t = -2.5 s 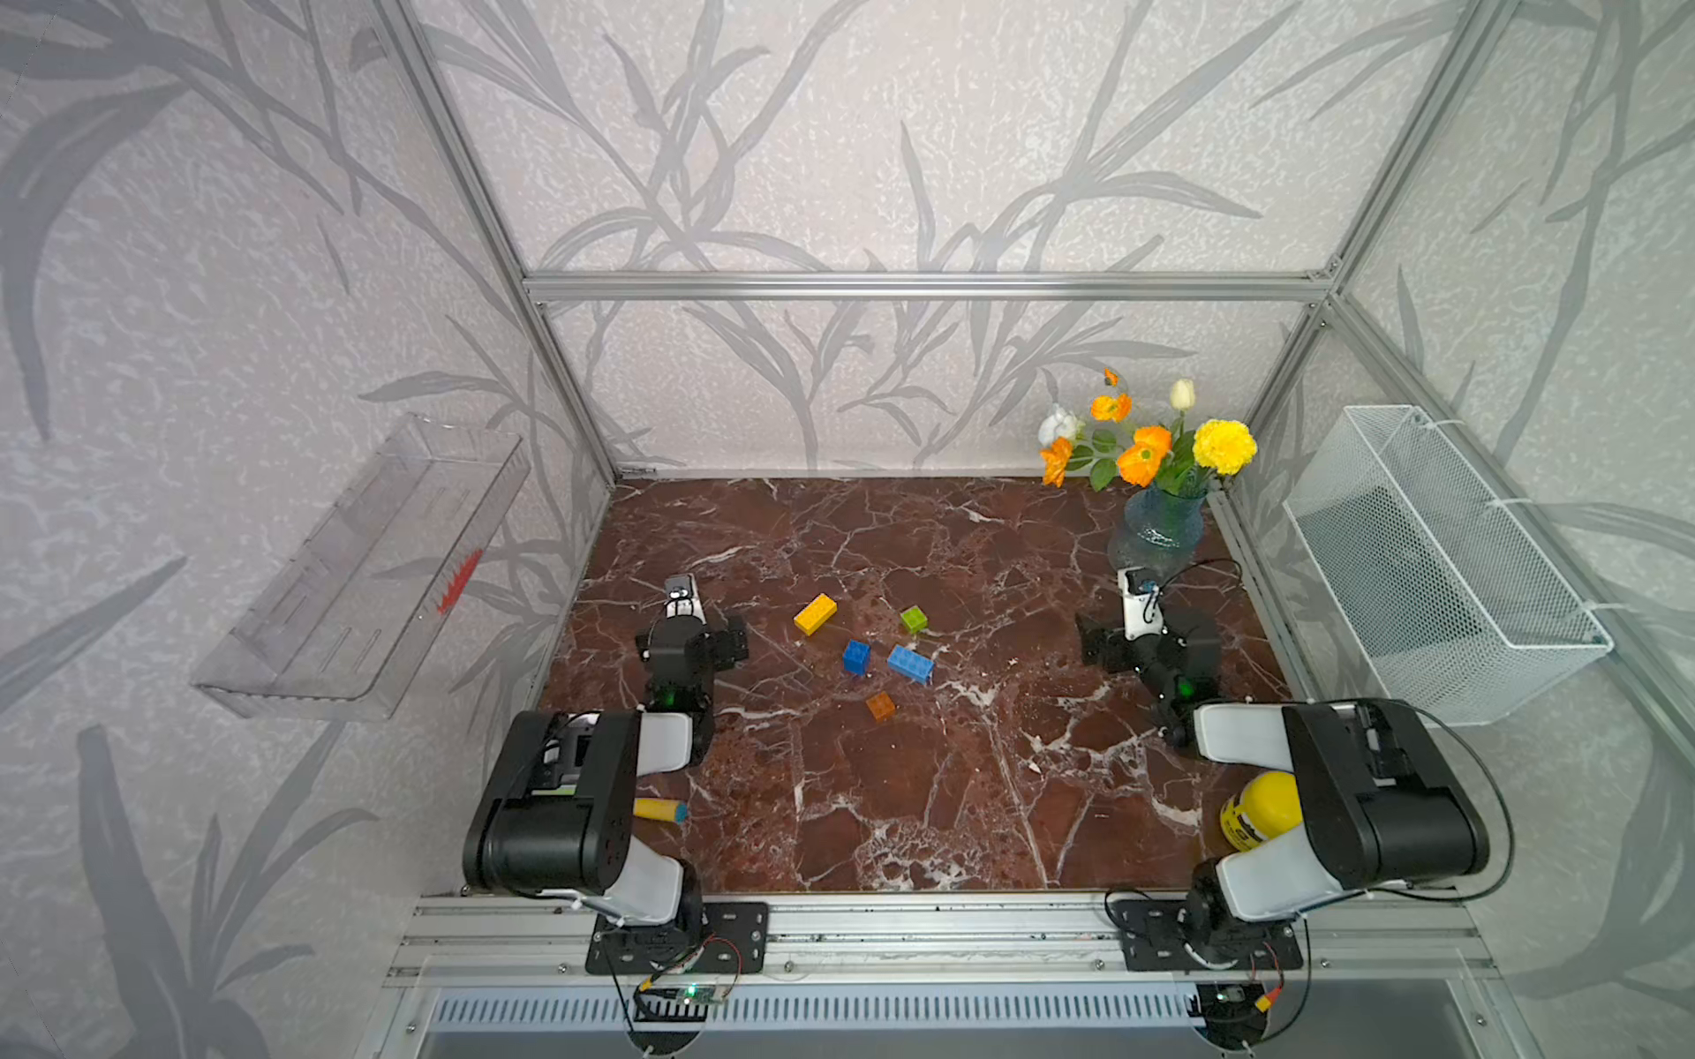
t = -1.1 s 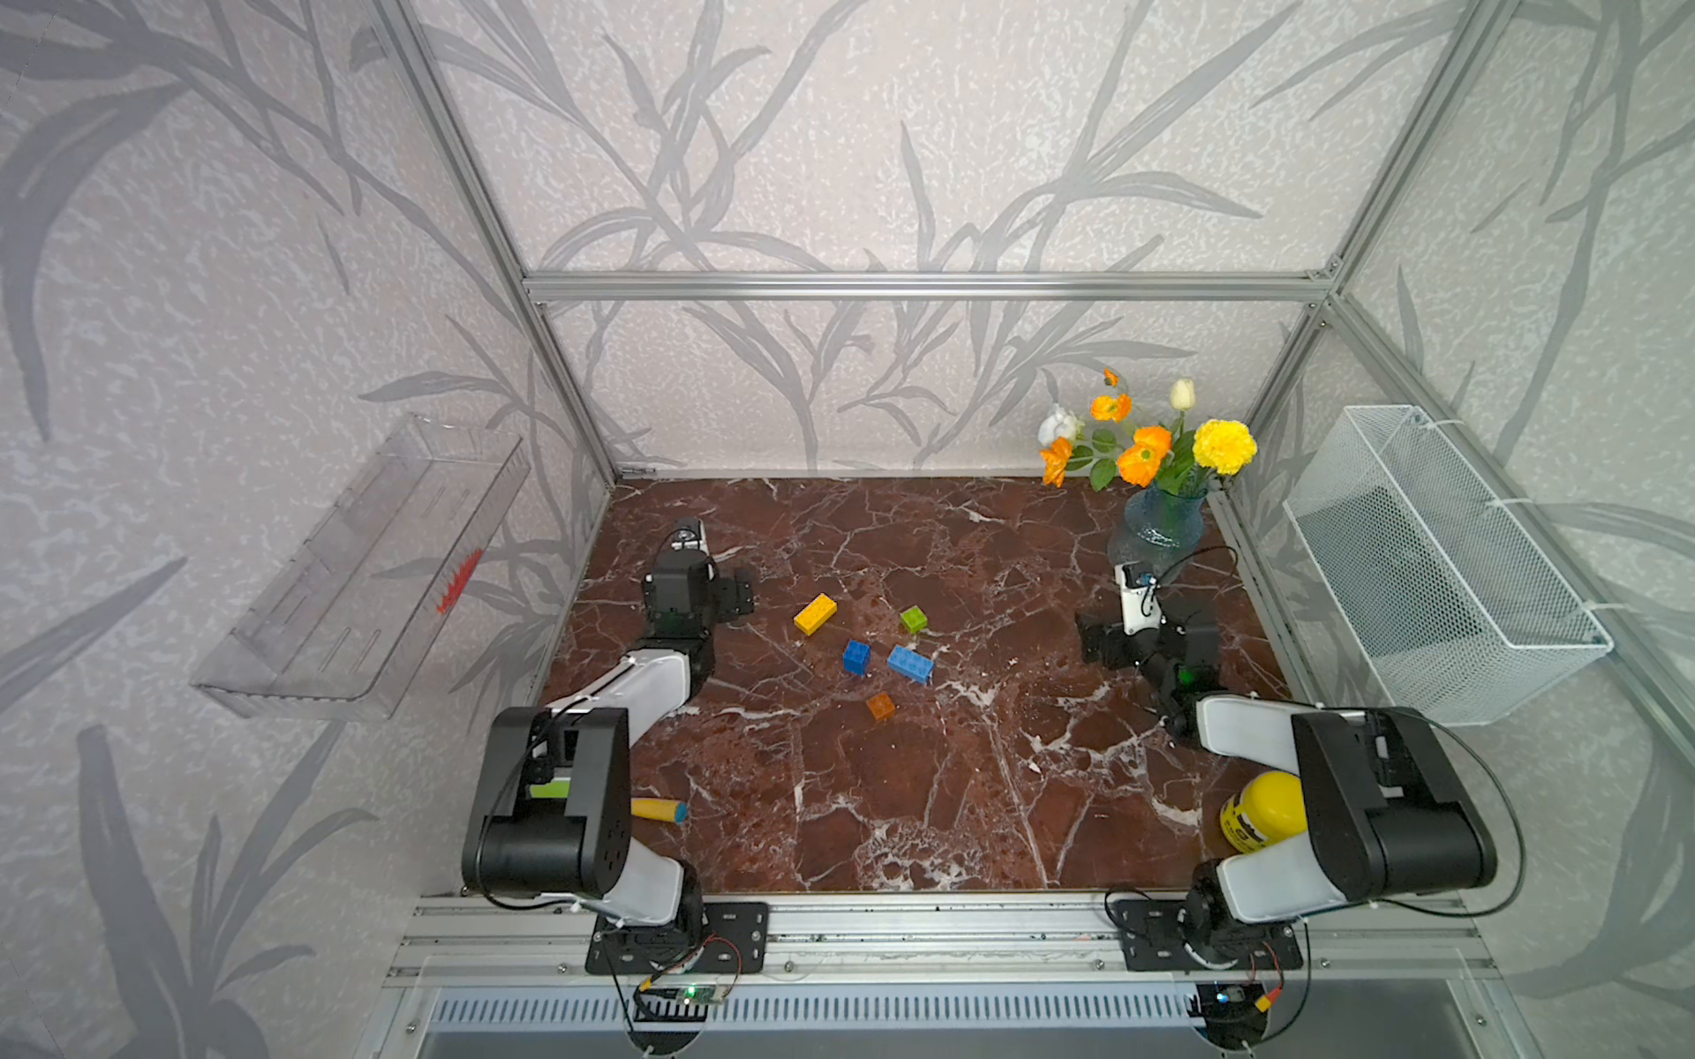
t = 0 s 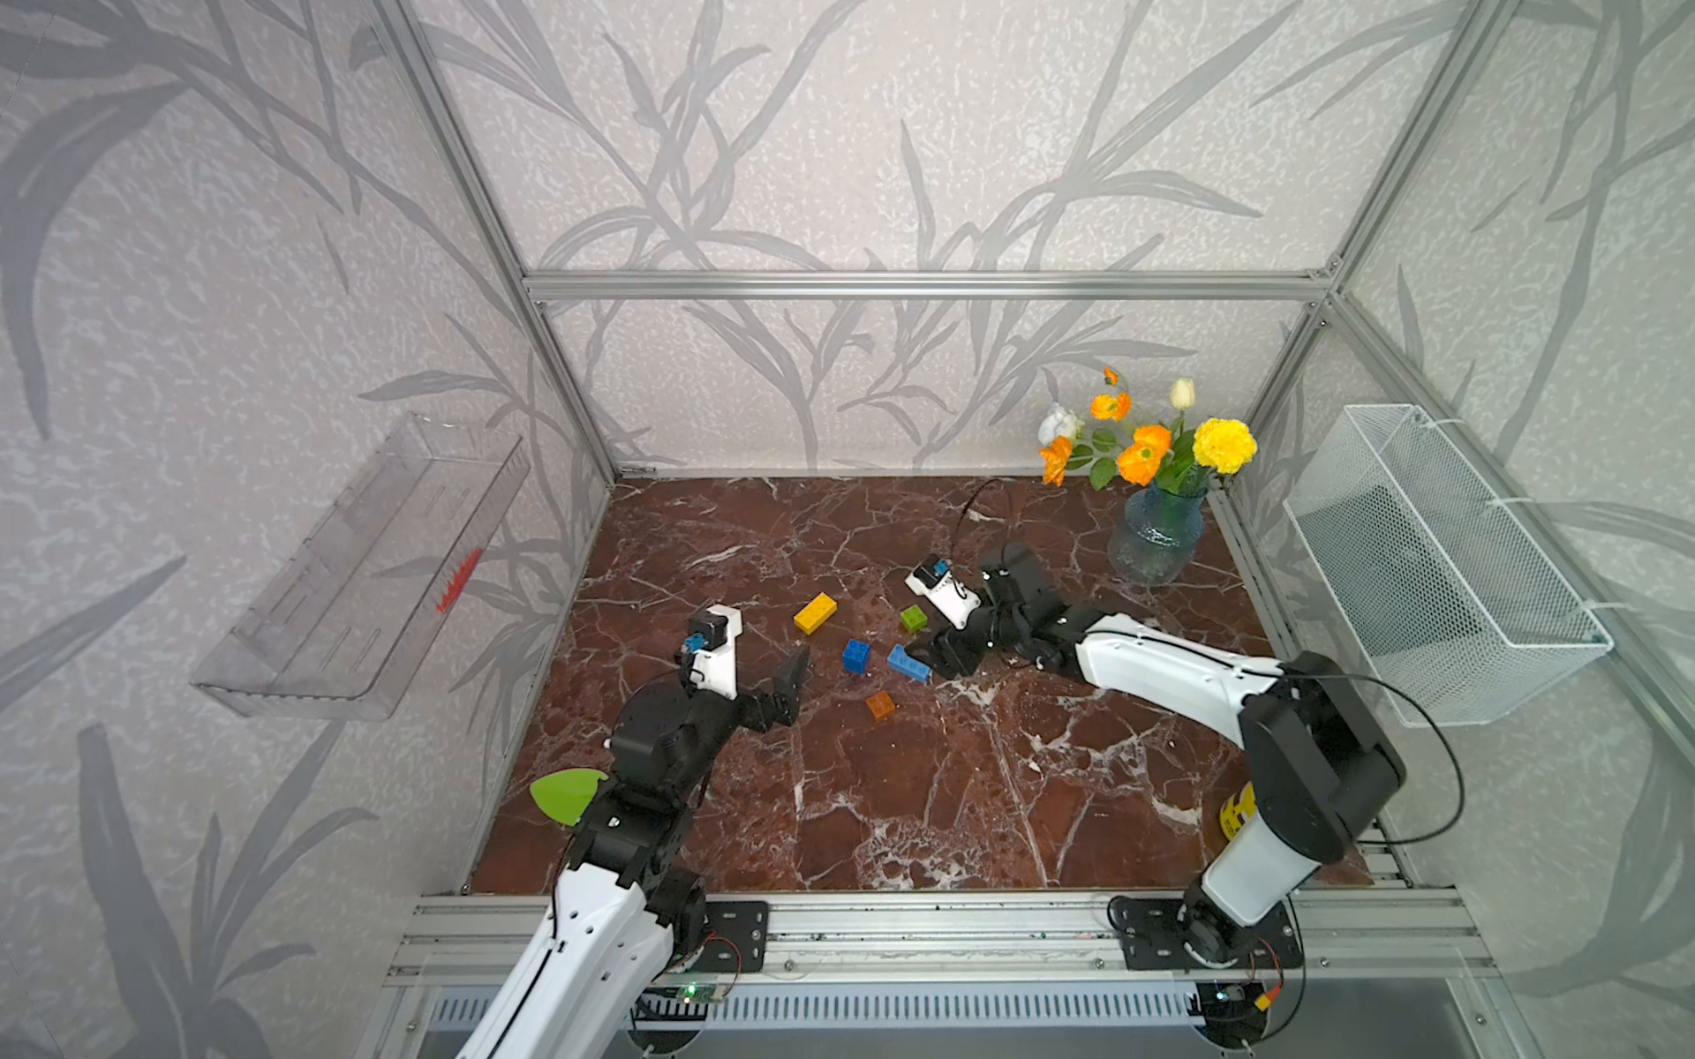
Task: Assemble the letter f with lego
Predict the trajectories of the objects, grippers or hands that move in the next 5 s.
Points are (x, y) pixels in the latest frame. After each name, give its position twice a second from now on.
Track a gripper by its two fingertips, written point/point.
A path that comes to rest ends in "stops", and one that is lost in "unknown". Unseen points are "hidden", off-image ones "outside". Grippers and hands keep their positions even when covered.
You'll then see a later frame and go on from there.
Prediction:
small dark blue brick: (858, 657) (858, 657) (858, 657) (857, 658) (856, 659) (886, 647) (924, 632) (961, 617) (961, 625) stops
robot's right gripper: (908, 650)/(933, 617) (856, 660)/(875, 632) (845, 666)/(861, 640) (846, 673)/(859, 652) (847, 664)/(857, 648) (879, 644)/(892, 629) (955, 626)/(969, 613) (956, 619)/(970, 609) (955, 623)/(970, 613) (953, 630)/(968, 620) (952, 643)/(977, 627)

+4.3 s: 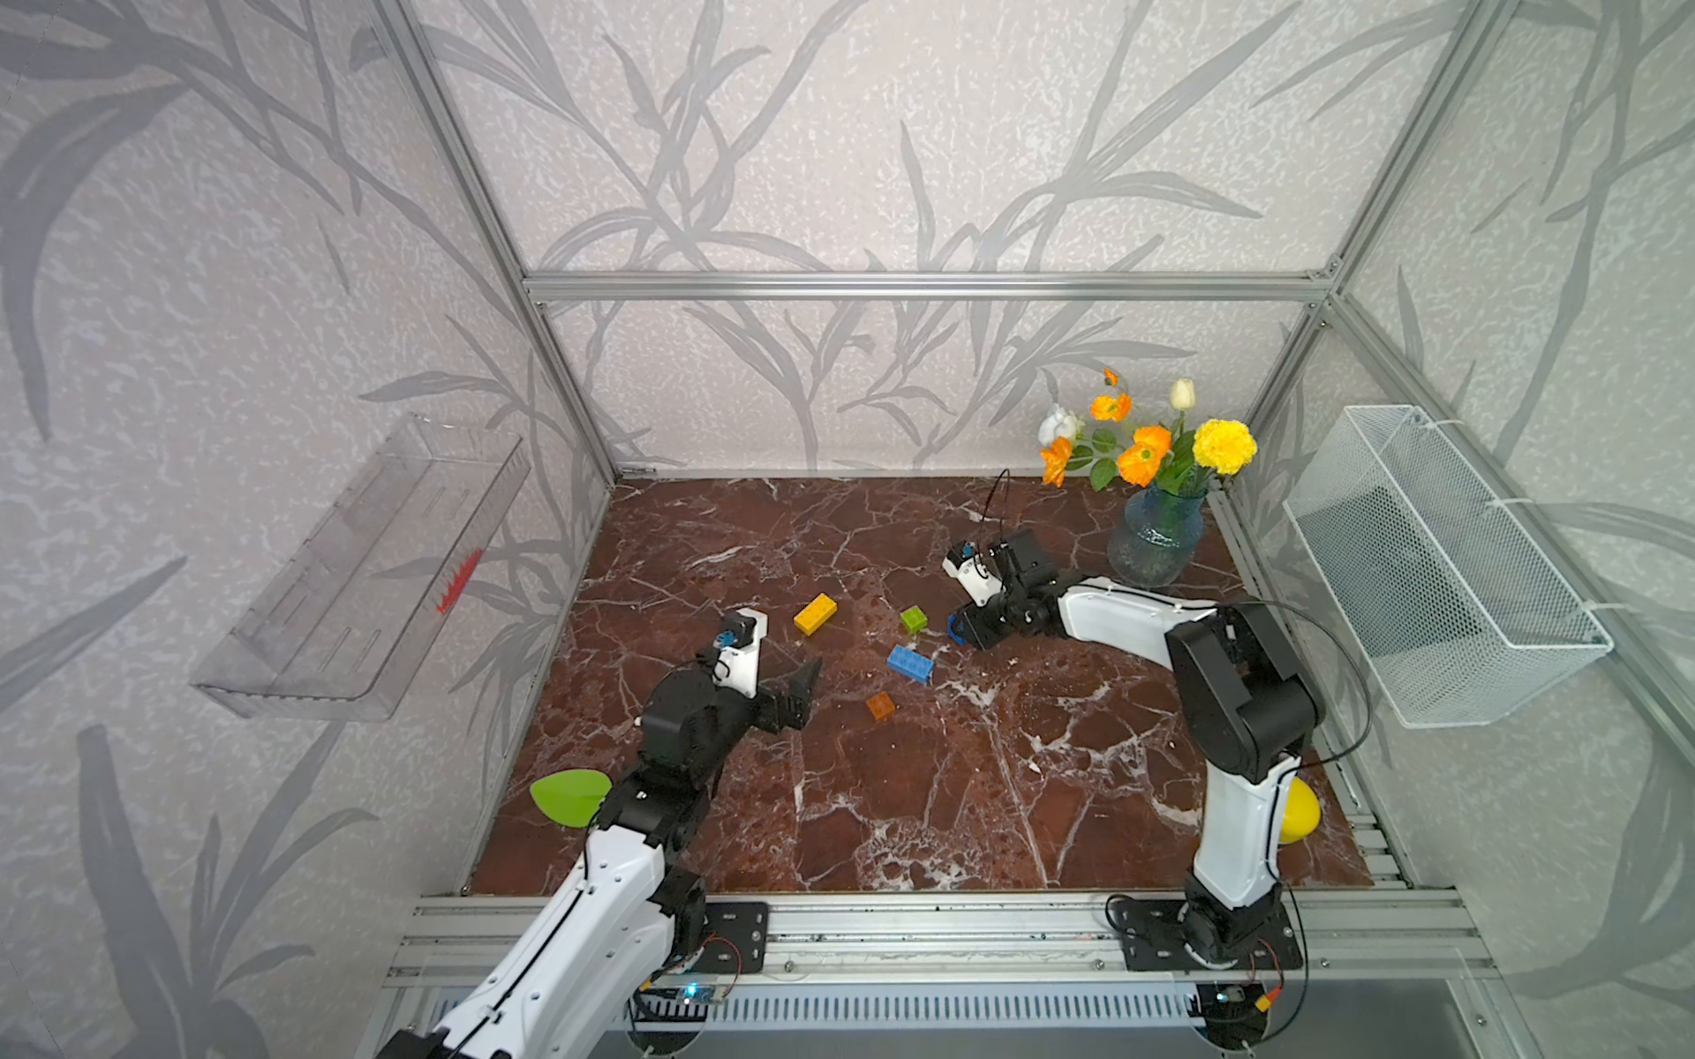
long light blue brick: (911, 665) (911, 665) (911, 665) (911, 665) (911, 665) (911, 665) (911, 665) (911, 663) (915, 657) (938, 630) (959, 609)
robot's right gripper: (955, 628)/(970, 618) (952, 641)/(974, 627) (950, 628)/(977, 609) (914, 653)/(938, 627) (895, 674)/(915, 649) (898, 674)/(917, 652) (898, 670)/(914, 650) (901, 671)/(914, 656) (907, 666)/(920, 651) (924, 627)/(939, 613) (948, 611)/(964, 599)

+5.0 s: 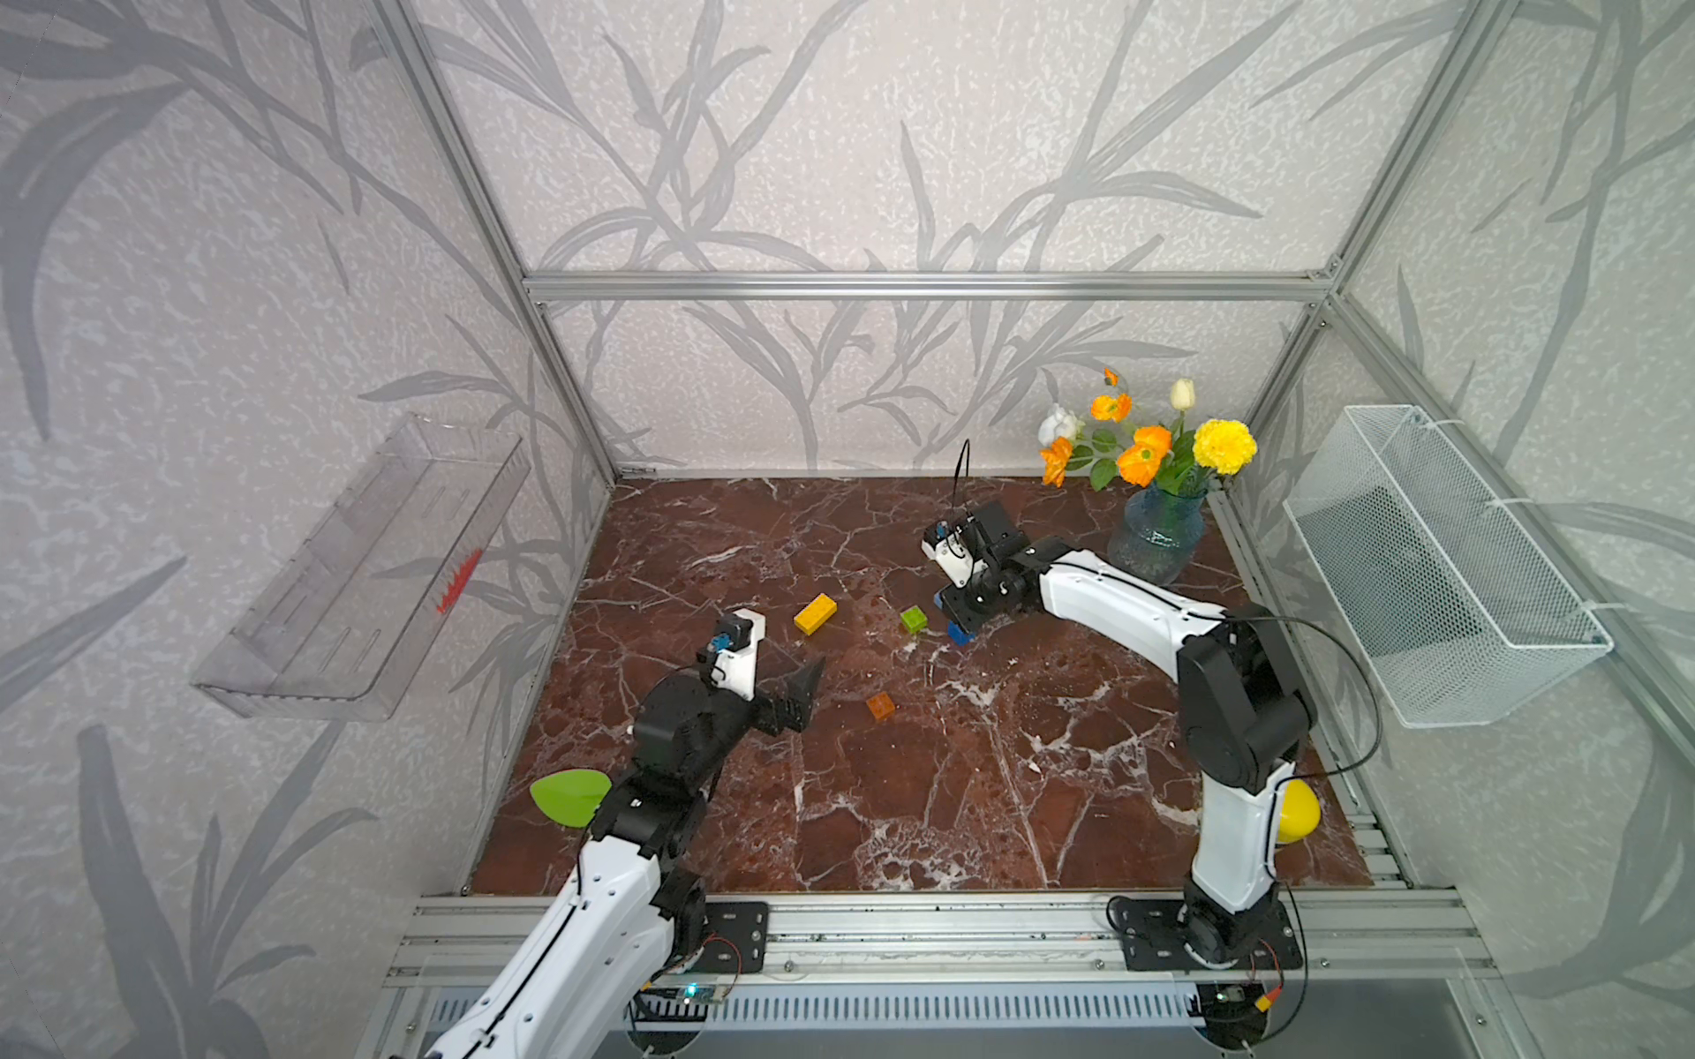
robot's left gripper: (759, 634)/(822, 660) (785, 648)/(841, 680) (803, 649)/(854, 686) stops
robot's right gripper: (947, 611)/(963, 600) (953, 611)/(969, 600) (951, 618)/(967, 607) (952, 620)/(968, 609) (953, 619)/(969, 609) (951, 619)/(967, 609) (955, 624)/(971, 614) (954, 625)/(970, 616) (954, 628)/(970, 618) (954, 633)/(970, 622) (955, 646)/(968, 634)

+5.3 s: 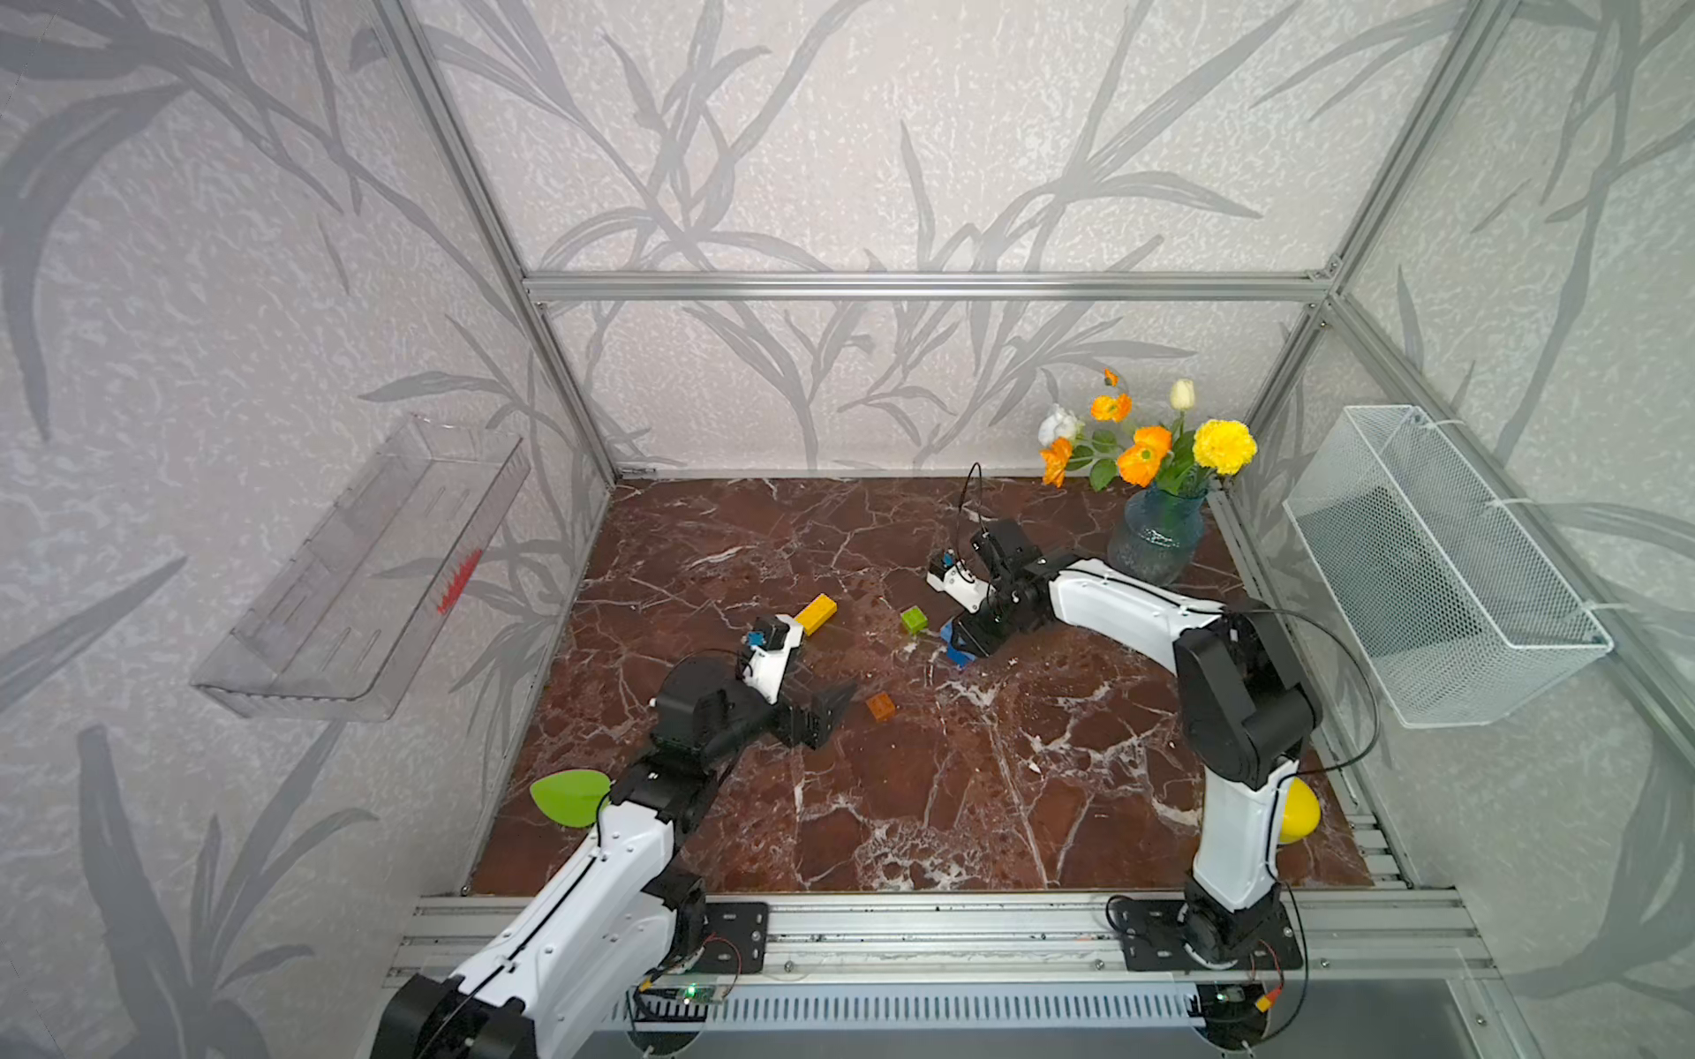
robot's right gripper: (956, 649)/(969, 637) (956, 653)/(970, 639) (952, 659)/(964, 644) (955, 664)/(968, 649) (955, 671)/(974, 651) (946, 647)/(969, 623) (922, 626)/(947, 603) (901, 629)/(926, 608) stops

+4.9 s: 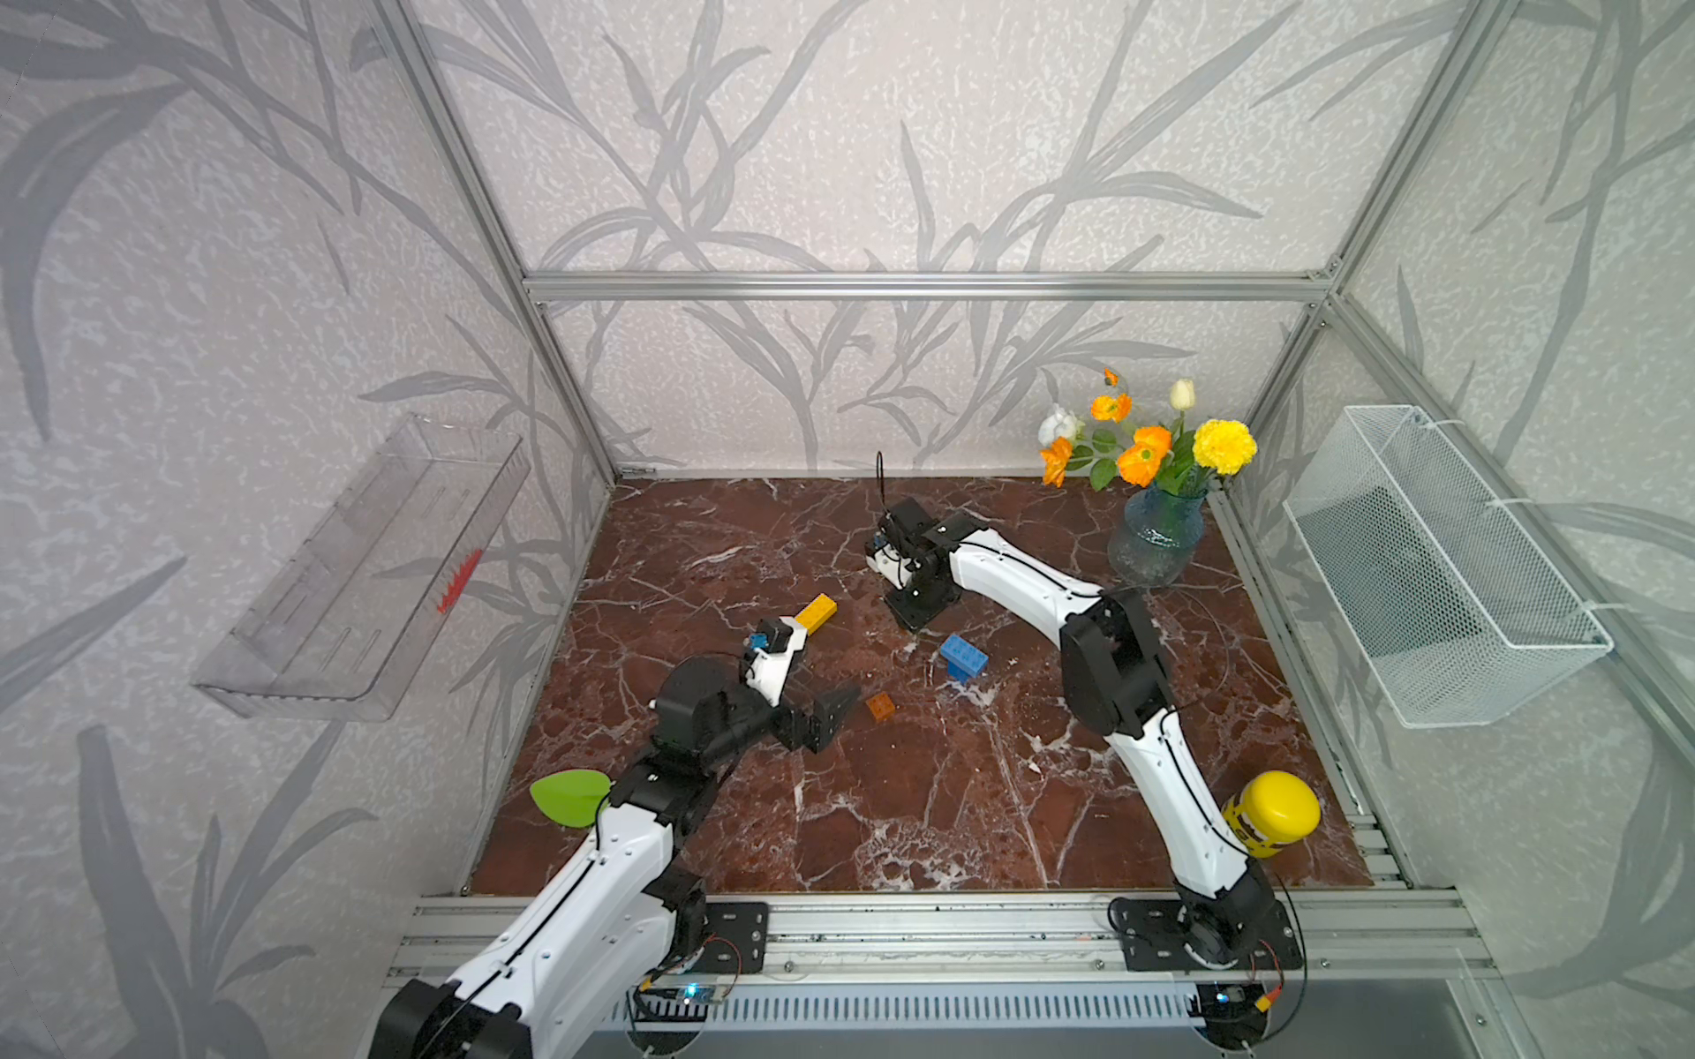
robot's right gripper: (900, 624)/(919, 609) (907, 625)/(921, 613) (925, 601)/(940, 588) (953, 630)/(966, 615) (961, 647)/(974, 632) stops

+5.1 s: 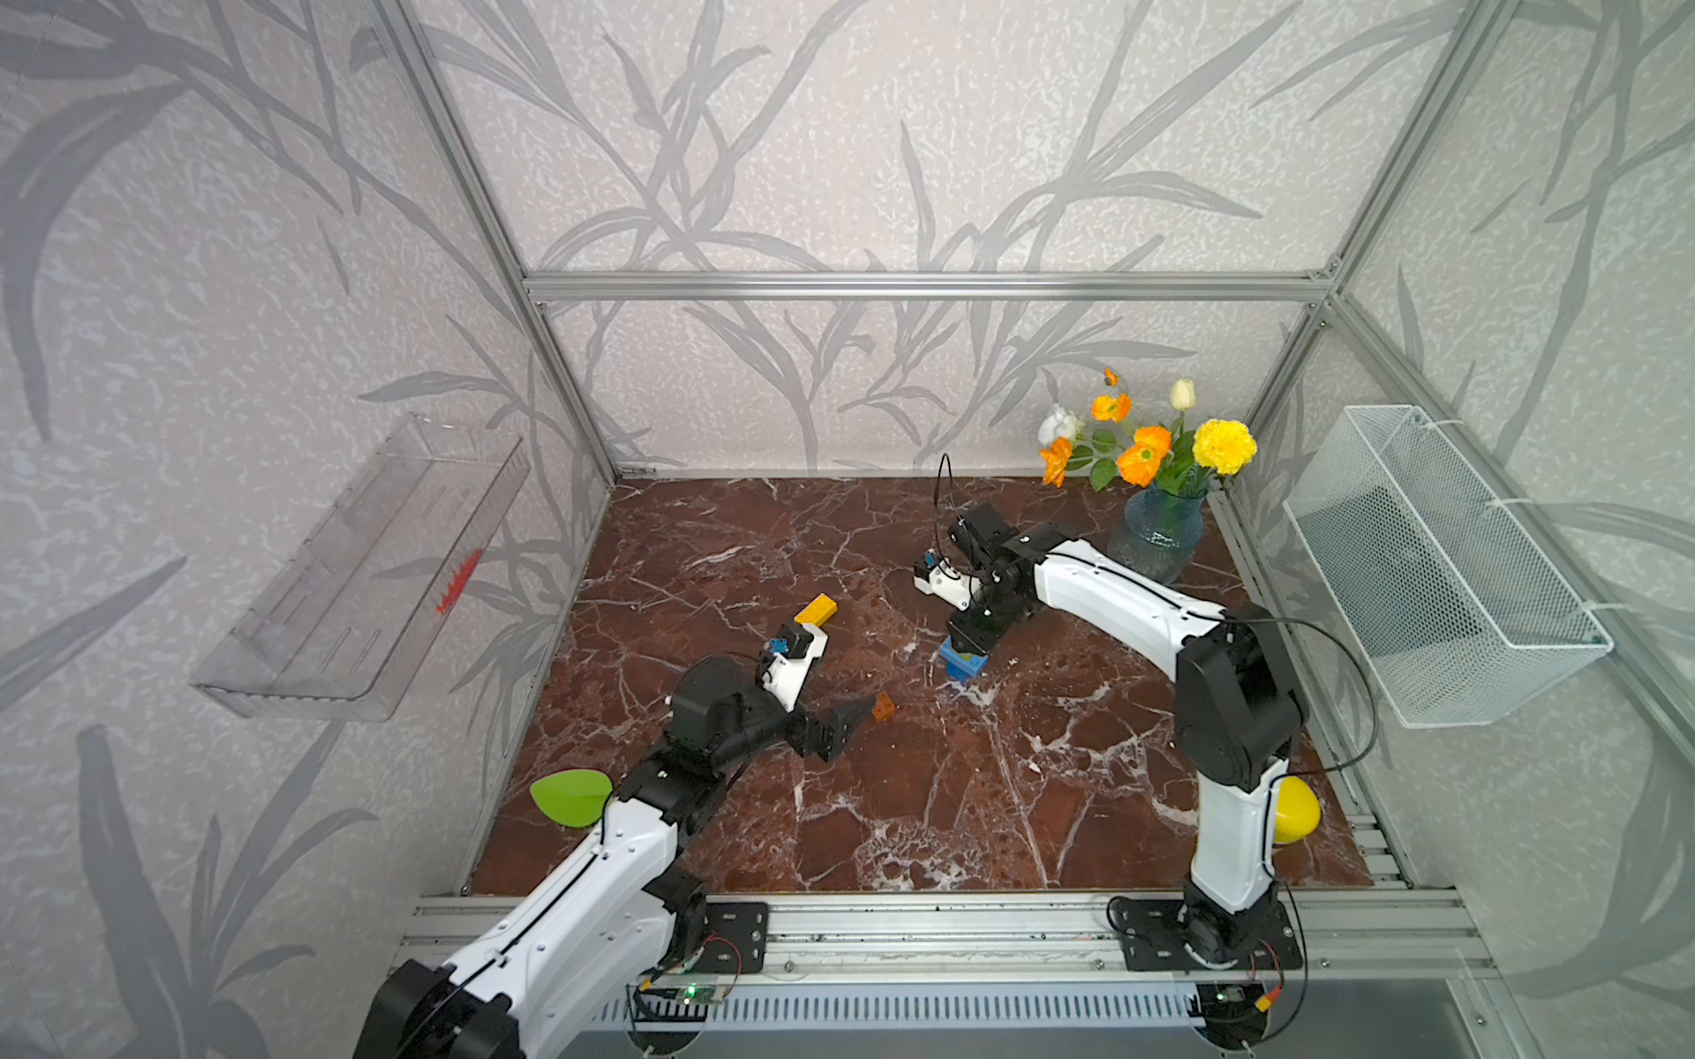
robot's right gripper: (958, 648)/(970, 633) (955, 651)/(966, 637) (953, 654)/(964, 638) (953, 654)/(965, 639) (951, 661)/(968, 641) (949, 648)/(972, 623) (916, 662)/(938, 639) (873, 706)/(894, 683) (870, 717)/(891, 694) stops

